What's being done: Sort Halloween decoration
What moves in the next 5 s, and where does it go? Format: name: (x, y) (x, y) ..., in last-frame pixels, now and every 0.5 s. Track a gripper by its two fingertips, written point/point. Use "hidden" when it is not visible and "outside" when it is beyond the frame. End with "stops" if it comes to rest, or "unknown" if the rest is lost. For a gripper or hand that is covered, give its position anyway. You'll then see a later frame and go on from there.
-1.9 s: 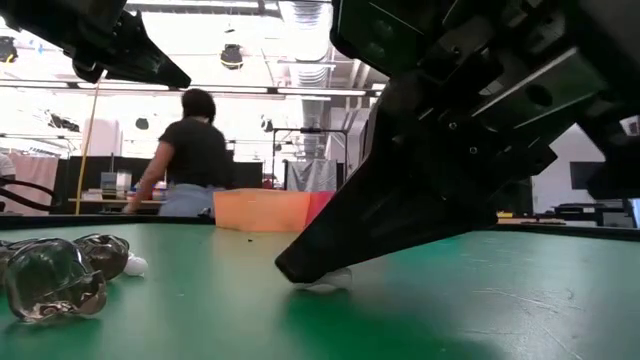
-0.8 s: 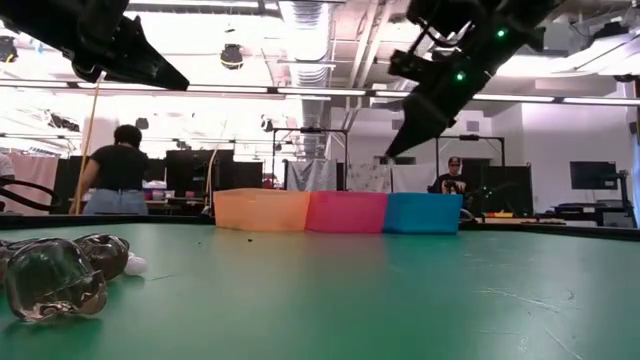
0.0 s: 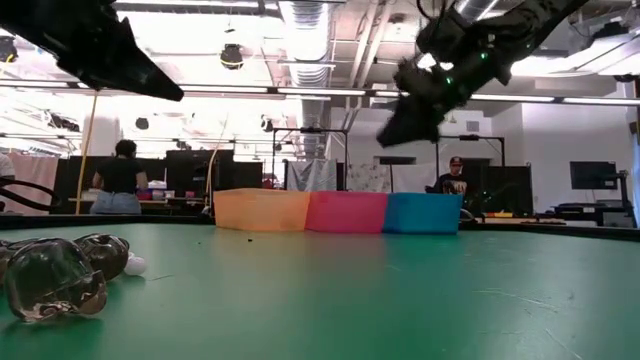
small white ghost: (132, 265) (132, 265) (135, 263) (147, 256) (159, 251) (260, 174) (369, 148) hidden hidden hidden hidden
smoky translucent skull: (99, 257) (99, 257) (99, 255) (91, 245) (73, 247) stops
smoky translucent skull: hidden hidden hidden (60, 247) (42, 247) (42, 247) (42, 247) (42, 247) (42, 247) (42, 247) hidden
robot's left gripper: (184, 92)/(184, 92) (167, 90)/(167, 90) (159, 93)/(159, 93) (155, 95)/(155, 95) (151, 104)/(151, 104) (150, 106)/(150, 106) (154, 101)/(154, 101) (153, 102)/(153, 102) (148, 104)/(148, 104) stops
robot's right gripper: (379, 143)/(383, 149) (285, 145)/(287, 160) (104, 240)/(129, 239) (130, 255)/(143, 251) (140, 248)/(141, 248) (223, 170)/(224, 170) (361, 139)/(361, 139) (392, 173)/(396, 174) (338, 131)/(341, 141) (191, 129)/(201, 147) (9, 153)/(48, 175)

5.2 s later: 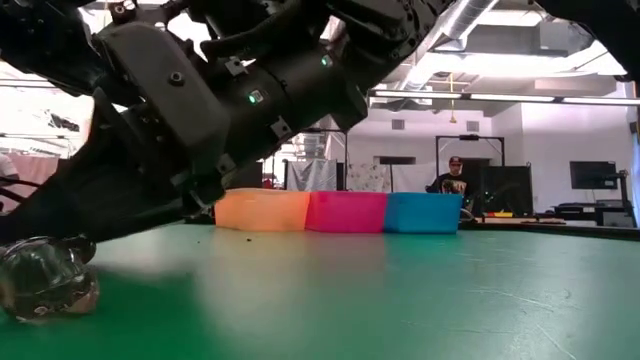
smoky translucent skull: (72, 248) (102, 245) (127, 241) (162, 226) (219, 188) (260, 149) hidden hidden hidden hidden hidden
smoky translucent skull: hidden hidden (65, 241) (85, 238) (111, 236) (111, 236) (111, 236) (111, 236) hidden hidden hidden
robot's left gripper: (142, 104)/(142, 104) (143, 104)/(143, 104) (142, 106)/(142, 106) (142, 107)/(142, 107) (140, 110)/(140, 110) (145, 106)/(145, 106) (146, 105)/(146, 105) (135, 56)/(135, 56) (132, 57)/(132, 57) stops
robot's right gripper: (6, 213)/(47, 226) (52, 232)/(81, 237) (108, 259)/(116, 258) (125, 229)/(130, 230) (185, 172)/(187, 173) (253, 150)/(255, 151) (248, 156)/(255, 162) (150, 138)/(156, 150) (78, 226)/(102, 228) (94, 274)/(109, 272) (100, 253)/(106, 253)

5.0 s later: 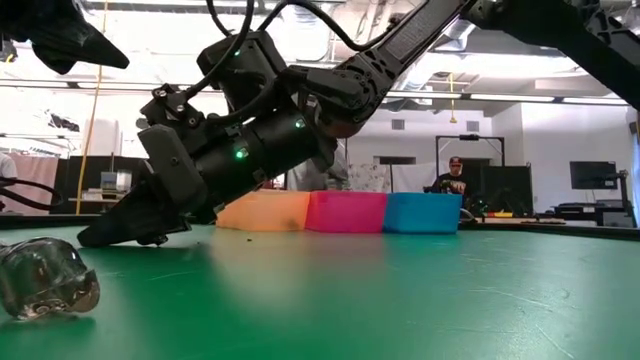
smoky translucent skull: (2, 265) (2, 265) (2, 265) (2, 265) (2, 265) (2, 265) (2, 265) hidden (162, 247) stops
smoky translucent skull: (48, 279) (55, 279) (55, 279) (55, 279) (55, 279) (55, 279) (57, 283) (60, 288) stops
robot's right gripper: (100, 253)/(106, 253) (161, 166)/(164, 168) (231, 154)/(235, 156) (220, 126)/(227, 144) (140, 108)/(142, 144) (19, 173)/(49, 203) outside/(2, 251) (38, 261)/(48, 263) (125, 153)/(125, 155) (79, 80)/(79, 97) (259, 49)/(257, 54)

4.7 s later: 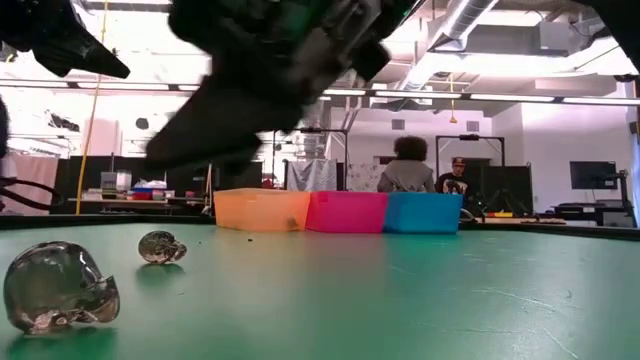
robot's right gripper: (129, 121)/(127, 130) (269, 62)/(267, 67) (206, 156)/(199, 176) (142, 209)/(155, 219) (135, 248)/(147, 249) (132, 233)/(139, 237) (193, 118)/(199, 123) (248, 146)/(259, 153) (180, 45)/(176, 83) outside/(126, 15) (10, 78)/(53, 139)

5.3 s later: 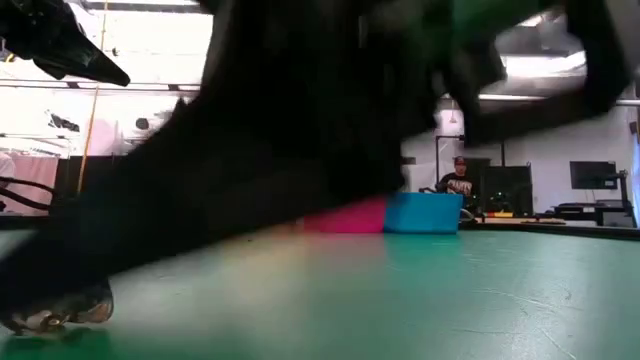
smoky translucent skull: (54, 288) (41, 295) (92, 285) hidden hidden hidden hidden hidden hidden hidden hidden
robot's left gripper: (129, 77)/(128, 76) (128, 79)/(127, 78) (127, 81)/(126, 80) (128, 80)/(127, 79) (129, 81)/(128, 80) (128, 82)/(127, 81) (127, 82)/(127, 81) (125, 84)/(125, 84) (126, 85)/(125, 84) (124, 86)/(123, 86) (121, 90)/(120, 89)
robot's right gripper: (13, 221)/(53, 229) outside (89, 237)/(96, 241) (213, 132)/(218, 134) (247, 140)/(263, 149) (79, 66)/(104, 96) outside outside outside outside outside

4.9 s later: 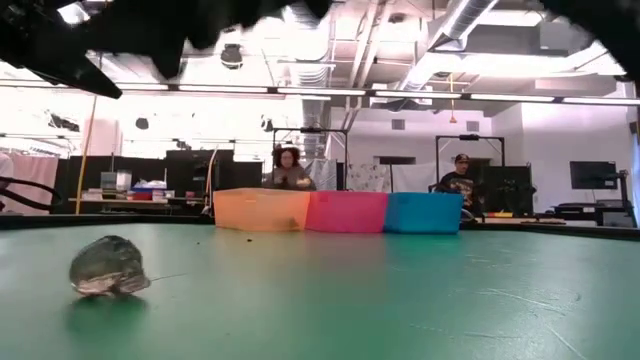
smoky translucent skull: (108, 267) (108, 267) (108, 267) (118, 262) (143, 249) (168, 236) (203, 152) hidden hidden hidden hidden
robot's left gripper: (121, 90)/(120, 89) (124, 87)/(123, 86) (127, 83)/(126, 82) (127, 82)/(127, 81) (126, 84)/(125, 83) (125, 85)/(125, 84) (128, 82)/(127, 81) (132, 76)/(132, 76) (132, 76)/(132, 75) (142, 21)/(142, 19) outside
robot's right gripper: (38, 43)/(38, 43) (143, 57)/(143, 64) (126, 170)/(137, 197) (46, 287)/(71, 291) outside (117, 242)/(119, 244) (174, 108)/(177, 110) (239, 133)/(244, 134) (247, 140)/(261, 145) (292, 8)/(299, 20) outside

